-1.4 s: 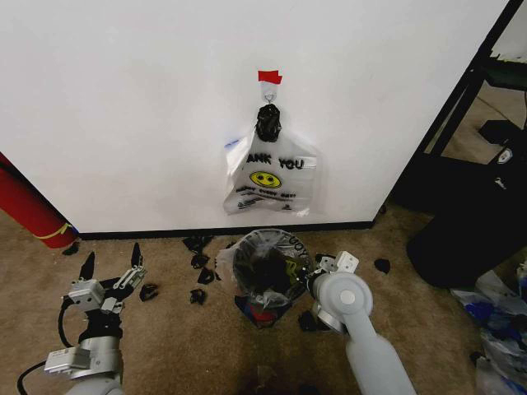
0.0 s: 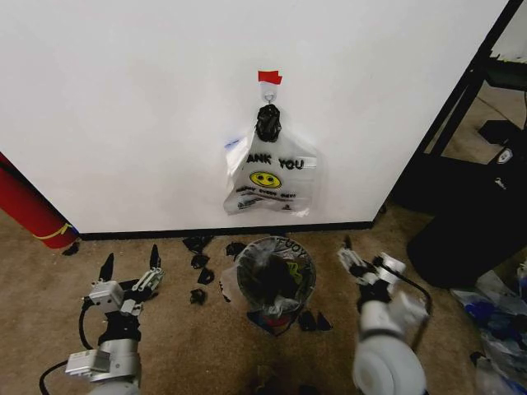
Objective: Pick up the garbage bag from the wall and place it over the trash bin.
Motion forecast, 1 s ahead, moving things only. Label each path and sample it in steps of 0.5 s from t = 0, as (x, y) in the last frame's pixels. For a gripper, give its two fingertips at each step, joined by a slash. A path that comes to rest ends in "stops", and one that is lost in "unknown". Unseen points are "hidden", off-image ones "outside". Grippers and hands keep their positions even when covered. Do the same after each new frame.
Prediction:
robot's left gripper: (112, 255)/(153, 246) (119, 251)/(161, 244) (112, 243)/(161, 239)
robot's right gripper: (380, 253)/(348, 238) (426, 256)/(382, 247) (421, 258)/(374, 253)

